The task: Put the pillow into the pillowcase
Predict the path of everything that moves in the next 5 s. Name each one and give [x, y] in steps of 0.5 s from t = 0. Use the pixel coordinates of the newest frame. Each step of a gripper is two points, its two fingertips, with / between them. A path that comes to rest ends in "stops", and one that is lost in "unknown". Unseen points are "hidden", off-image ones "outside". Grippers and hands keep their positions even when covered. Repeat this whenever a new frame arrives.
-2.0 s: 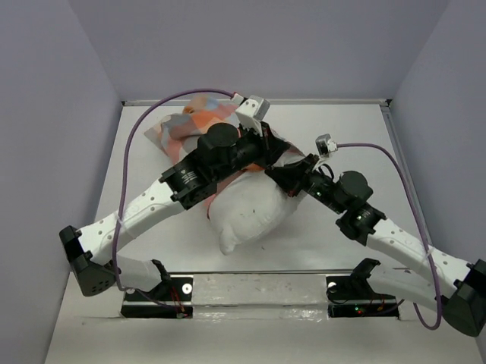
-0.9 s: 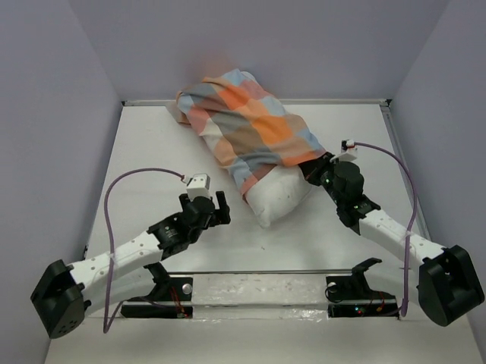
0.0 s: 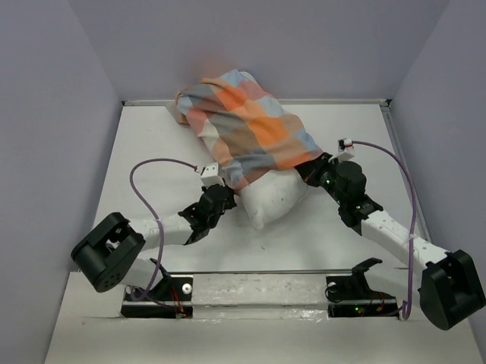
white pillow: [251, 149] [248, 149] [248, 149] [241, 152] [228, 157] [222, 155] [223, 155] [226, 154] [229, 153] [234, 134] [241, 109]
checkered pillowcase: [245, 127] [242, 127] [242, 127] [235, 128] [223, 130] [223, 130] [224, 130] [226, 127] [228, 124] [234, 128] [241, 133]
robot's left gripper: [232, 189]/[232, 189] [221, 195]/[233, 194] [226, 199]/[235, 198] [217, 183]/[217, 183] [187, 179]/[187, 179] [174, 166]/[174, 166] [177, 166]/[177, 166] [179, 165]/[179, 165] [180, 164]/[180, 164] [140, 86]/[140, 86] [134, 76]/[134, 76]
robot's right gripper: [297, 163]/[297, 163] [293, 164]/[293, 164] [293, 165]/[293, 165] [277, 176]/[277, 176] [269, 187]/[283, 182] [288, 195]/[297, 194] [275, 213]/[286, 209] [265, 203]/[274, 199] [273, 191]/[273, 191] [353, 87]/[353, 87] [331, 90]/[331, 90]

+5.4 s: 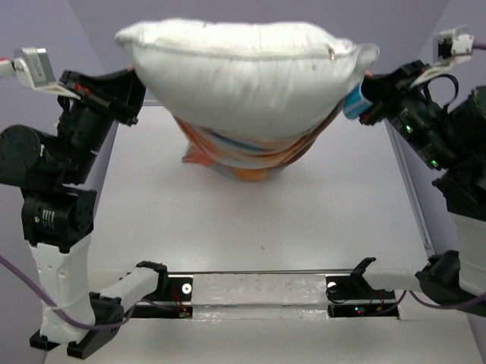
white pillow: [246, 89] [247, 130] [252, 111] [247, 116] [231, 103] [216, 86] [230, 129] [240, 169] [245, 185] [245, 185] [242, 180]
checkered pillowcase: [247, 136] [251, 180] [247, 173] [240, 174] [231, 155] [207, 132] [204, 149] [217, 165] [222, 171] [222, 171] [221, 167]
robot's left gripper: [148, 62]/[148, 62] [149, 97]/[149, 97] [121, 76]/[121, 76] [148, 64]/[148, 64] [144, 63]/[144, 63] [137, 30]/[137, 30] [209, 161]/[209, 161] [254, 215]/[262, 224] [277, 177]/[289, 189] [292, 165]/[307, 176] [307, 171]/[307, 171]
robot's right gripper: [345, 73]/[345, 73] [337, 92]/[337, 92] [375, 69]/[375, 69] [334, 73]/[334, 73] [319, 51]/[319, 51] [277, 7]/[277, 7] [292, 106]/[292, 106] [311, 139]/[317, 140] [339, 132]/[342, 134] [326, 175]/[337, 180] [310, 198]/[317, 204]

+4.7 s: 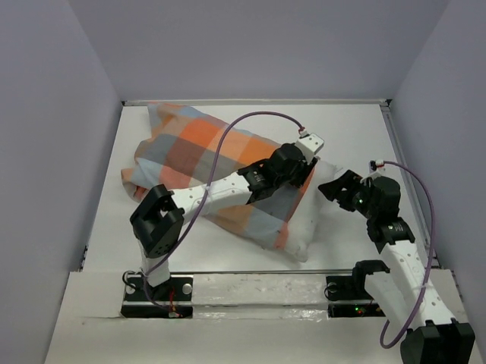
white pillow: [245, 185] [240, 176] [236, 168] [227, 163] [222, 162] [222, 162] [216, 169] [201, 187] [184, 190] [201, 182] [218, 174]
checkered pillowcase: [222, 171] [220, 164] [219, 156] [213, 155] [208, 158] [208, 158] [202, 163] [187, 177] [158, 173] [172, 167] [187, 161]
robot's left gripper: [300, 166]/[309, 173] [312, 173]/[312, 173] [314, 172]/[314, 172] [309, 167]/[321, 172] [196, 158]/[219, 155] [168, 188]/[186, 176] [181, 165]/[182, 164] [159, 159]/[159, 159] [190, 91]/[210, 86] [247, 120]/[274, 128] [258, 165]/[280, 182]
robot's right gripper: [319, 186]/[331, 192] [297, 202]/[297, 202] [287, 179]/[287, 179] [286, 170]/[288, 172] [291, 187]/[305, 189] [272, 217]/[285, 216] [270, 221]/[270, 221] [251, 244]/[251, 244] [259, 198]/[259, 198] [301, 158]/[313, 165] [312, 164]/[321, 167]

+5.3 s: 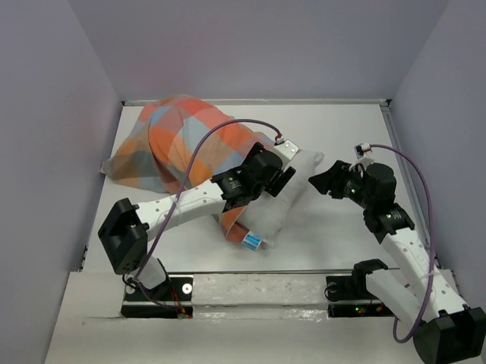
white pillow: [227, 170] [226, 167] [222, 161] [215, 161] [208, 161] [223, 145] [231, 140] stops
checkered pillowcase: [194, 158] [194, 156] [191, 153] [191, 153] [190, 153] [211, 138] [219, 133] stops
robot's left gripper: [257, 163]/[277, 179] [267, 160]/[270, 162] [268, 150]/[270, 151] [262, 144]/[262, 144] [290, 136]/[290, 136] [310, 154]/[310, 154] [281, 159]/[304, 166] [245, 209]/[266, 220] [255, 195]/[270, 202] [262, 188]/[269, 192] [261, 178]/[271, 182]
robot's right gripper: [309, 179]/[318, 180] [296, 182]/[310, 185] [277, 173]/[285, 175] [272, 169]/[283, 172] [255, 185]/[255, 185] [268, 167]/[268, 167] [285, 158]/[293, 164] [304, 179]/[306, 180] [279, 204]/[286, 205] [270, 204]/[277, 206] [267, 200]/[275, 202]

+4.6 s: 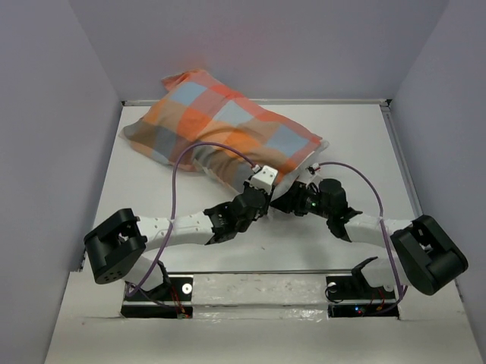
white pillow: [232, 139] [232, 137] [232, 136] [227, 140] [220, 154] [217, 158] hidden hidden hidden hidden hidden
checkered pillowcase: [221, 133] [221, 132] [221, 131] [216, 139] [207, 151] [206, 157] stops
robot's left gripper: [262, 188]/[269, 191] [260, 176]/[271, 180] [268, 177]/[268, 177] [297, 200]/[297, 200] [307, 204]/[323, 220] [297, 145]/[321, 159] [301, 140]/[318, 153] [301, 131]/[310, 139] [301, 126]/[317, 141] [300, 132]/[311, 143] [308, 130]/[309, 131]
robot's right gripper: [269, 204]/[277, 205] [267, 200]/[275, 202] [272, 193]/[272, 193] [258, 173]/[258, 173] [269, 188]/[277, 191] [312, 181]/[312, 181] [330, 167]/[330, 167] [316, 170]/[320, 172] [311, 168]/[317, 172] [311, 167]/[317, 171] [306, 169]/[317, 177]

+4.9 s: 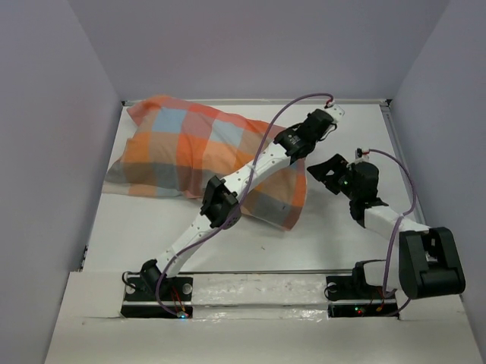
checkered pillowcase: [207, 157] [211, 158] [216, 139] [224, 142] [232, 144] [232, 144] [232, 144] [236, 141] [237, 151] [250, 176] [251, 183]
robot's left gripper: [304, 132]/[306, 134] [321, 129]/[321, 129] [337, 120]/[337, 120] [345, 121]/[370, 136] [222, 69]/[251, 71] [154, 61]/[186, 55] [158, 141]/[181, 131] [166, 136]/[179, 123] [171, 148]/[171, 148] [160, 178]/[168, 171] [151, 158]/[173, 159]
robot's right gripper: [307, 168]/[318, 176] [290, 163]/[291, 165] [256, 152]/[256, 152] [285, 159]/[285, 159] [315, 151]/[326, 160] [327, 139]/[340, 145] [287, 159]/[302, 162] [289, 160]/[296, 162] [301, 155]/[301, 155] [325, 175]/[325, 175] [332, 159]/[355, 164]

